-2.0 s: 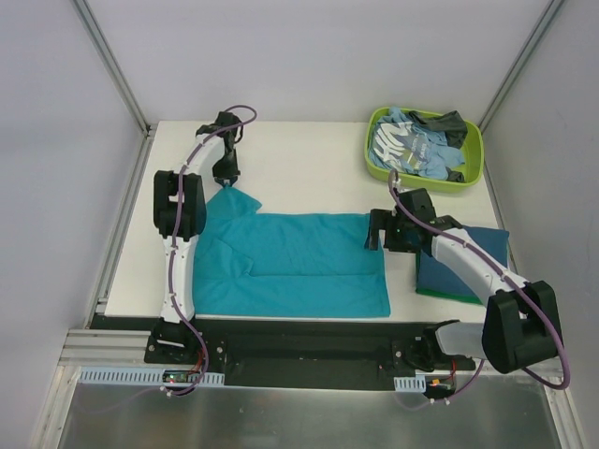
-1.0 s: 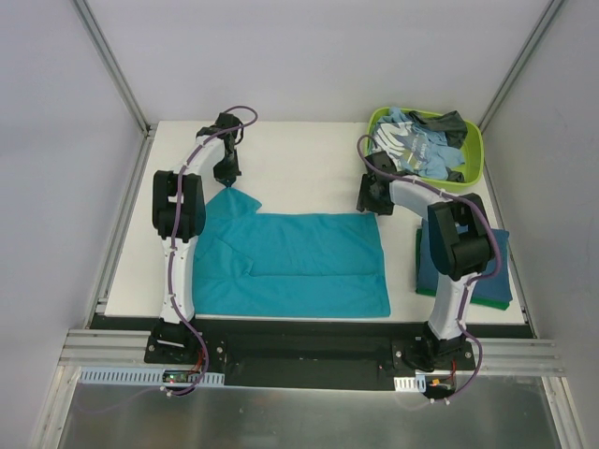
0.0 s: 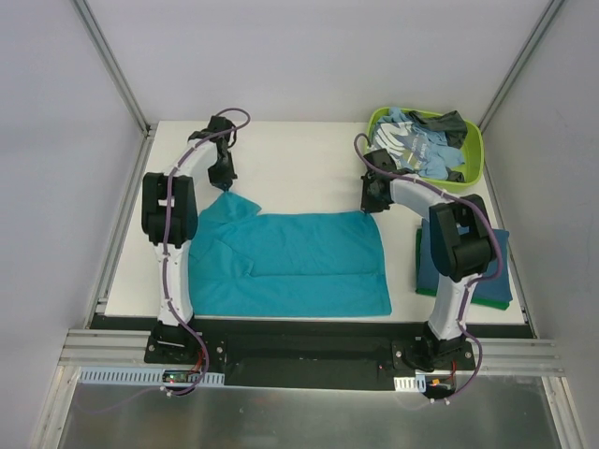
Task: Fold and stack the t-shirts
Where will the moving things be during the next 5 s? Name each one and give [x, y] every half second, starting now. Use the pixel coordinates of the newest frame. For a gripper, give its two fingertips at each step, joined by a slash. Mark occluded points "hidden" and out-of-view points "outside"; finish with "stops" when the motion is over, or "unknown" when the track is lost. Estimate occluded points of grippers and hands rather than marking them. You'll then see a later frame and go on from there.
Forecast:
teal t-shirt: [285, 261] [281, 264] [283, 271] [282, 276] [282, 277] [282, 278] [283, 278] [287, 273] [294, 245] [301, 235] [307, 225]
robot's left gripper: [228, 189]/[228, 189] [216, 210]/[217, 210] [205, 245]/[206, 245] [194, 249]/[195, 249] [191, 264]/[192, 263] [188, 291]/[201, 275] [203, 269]/[224, 245] [217, 267]/[239, 244] [263, 183]/[280, 161] [309, 161]/[321, 139] [315, 141]/[332, 123]
robot's right gripper: [367, 210]/[367, 210] [360, 218]/[360, 218] [366, 233]/[366, 233] [370, 241]/[370, 241] [375, 246]/[375, 246] [373, 256]/[381, 255] [357, 250]/[383, 249] [339, 264]/[363, 264] [322, 300]/[343, 294] [304, 312]/[325, 299] [316, 275]/[342, 263]

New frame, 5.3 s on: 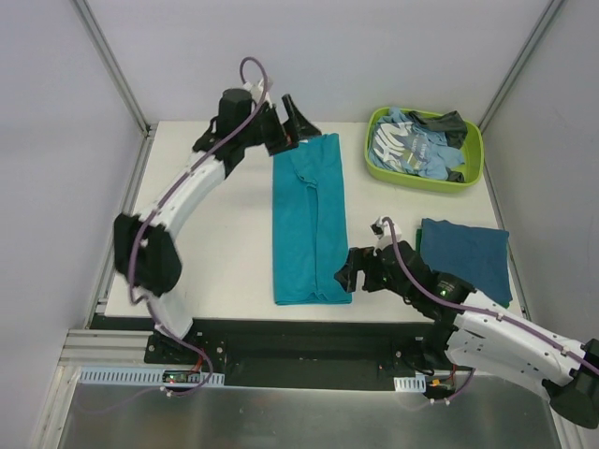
teal t-shirt: [311, 220] [311, 220] [311, 220] [311, 220] [311, 223] [312, 228] [314, 220] [314, 204] stops
robot's left gripper: [300, 145]/[321, 133] [262, 284]/[288, 278] [270, 295]/[284, 292] [277, 297]/[277, 296] [277, 296]/[277, 296] [276, 305]/[276, 304] [283, 260]/[284, 260] [283, 210]/[283, 210] [283, 201]/[283, 200] [280, 203]/[287, 200] [276, 205]/[301, 197]
robot's right gripper: [336, 275]/[363, 270] [344, 287]/[371, 284] [343, 293]/[371, 292] [341, 293]/[366, 294] [344, 298]/[346, 298] [342, 312]/[342, 312] [346, 270]/[346, 270] [349, 221]/[349, 221] [346, 208]/[346, 208] [347, 206]/[350, 206] [337, 204]/[363, 207]

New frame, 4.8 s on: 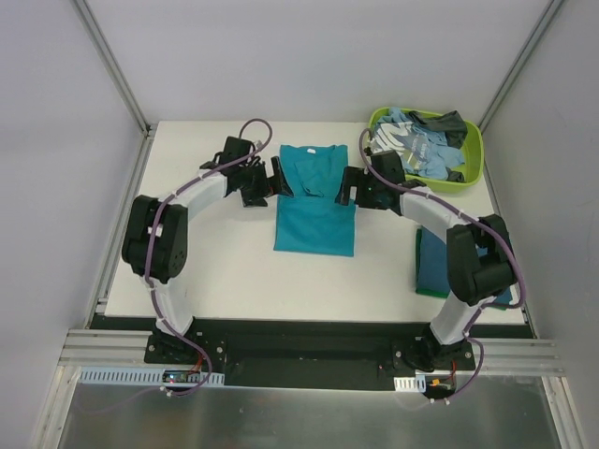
teal t-shirt: [314, 200] [314, 202] [310, 211] [300, 235] [300, 235] [300, 235] [300, 235] [300, 235] [306, 248] [305, 269] [303, 267]
robot's left gripper: [270, 203]/[294, 194] [289, 232]/[313, 224] [281, 254]/[305, 245] [264, 277]/[290, 272] [253, 288]/[271, 282] [262, 291]/[264, 290] [263, 290]/[264, 290] [263, 289]/[263, 289] [257, 281]/[258, 280] [247, 267]/[248, 267] [253, 247]/[253, 247]
robot's right gripper: [337, 200]/[363, 203] [327, 229]/[350, 234] [323, 251]/[345, 255] [326, 276]/[350, 272] [334, 284]/[359, 281] [334, 286]/[360, 283] [330, 294]/[345, 291] [338, 296]/[338, 296] [336, 300]/[336, 300] [339, 300]/[339, 300] [350, 274]/[350, 274]

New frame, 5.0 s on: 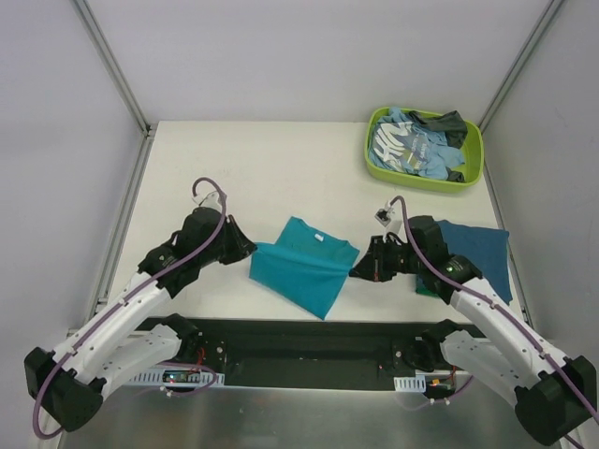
teal t-shirt: [303, 267] [313, 254] [326, 244] [336, 237] [324, 273] [327, 266] [334, 262] [333, 262] [336, 266] [339, 270] [341, 272]
robot's left gripper: [254, 245]/[254, 245] [271, 219]/[272, 219] [300, 201]/[300, 201] [317, 206]/[318, 206] [287, 255]/[288, 255] [297, 231]/[297, 231] [297, 218]/[324, 213] [265, 232]/[294, 228] [297, 251]/[322, 247] [292, 295]/[316, 294] [313, 248]/[339, 252]
robot's right gripper: [350, 273]/[350, 273] [361, 256]/[361, 256] [374, 249]/[374, 249] [381, 247]/[381, 247] [369, 260]/[369, 260] [375, 256]/[375, 256] [374, 249]/[390, 254] [340, 253]/[364, 248] [349, 257]/[375, 259] [352, 253]/[378, 252] [352, 264]/[375, 260]

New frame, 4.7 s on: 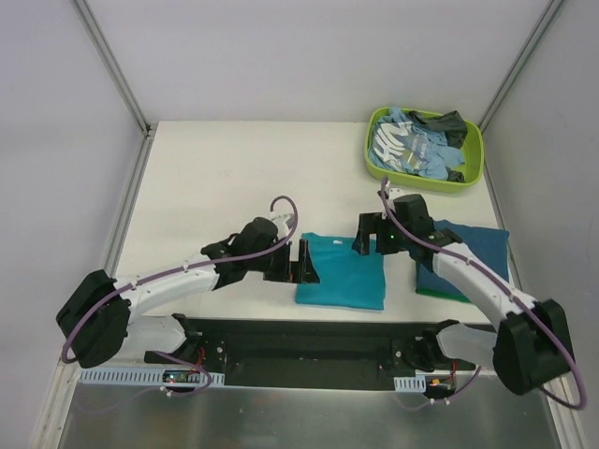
teal t-shirt: [341, 272] [340, 271] [338, 266] [334, 263] [334, 263] [339, 263] [355, 262] [399, 256] [432, 249] [442, 244] [448, 247]
robot's left gripper: [294, 277]/[319, 279] [315, 252]/[341, 256] [316, 235]/[341, 234] [302, 232]/[328, 233] [262, 236]/[292, 236] [240, 237]/[270, 233] [230, 237]/[260, 231] [222, 239]/[253, 232] stops
robot's right gripper: [353, 246]/[380, 243] [351, 277]/[373, 275] [352, 285]/[375, 284] [364, 264]/[391, 266] [357, 256]/[385, 260] [357, 264]/[371, 264] [371, 259]/[371, 259] [422, 242]/[422, 242] [447, 233]/[447, 233] [459, 221]/[459, 221] [473, 231]/[473, 231]

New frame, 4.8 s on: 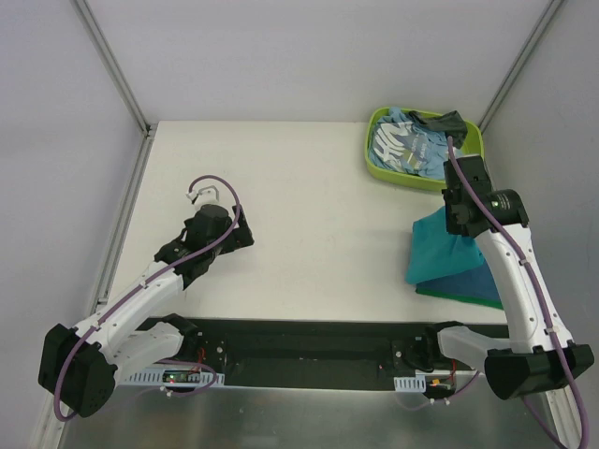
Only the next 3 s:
teal t-shirt: [447, 245] [450, 250] [453, 254] [456, 258] [462, 261] stops
robot's right gripper: [467, 226]/[467, 226] [483, 238]/[483, 238] [493, 246]/[493, 246] [495, 252]/[495, 252] [483, 249]/[519, 258] [424, 212]/[456, 219] [360, 241]/[384, 237]

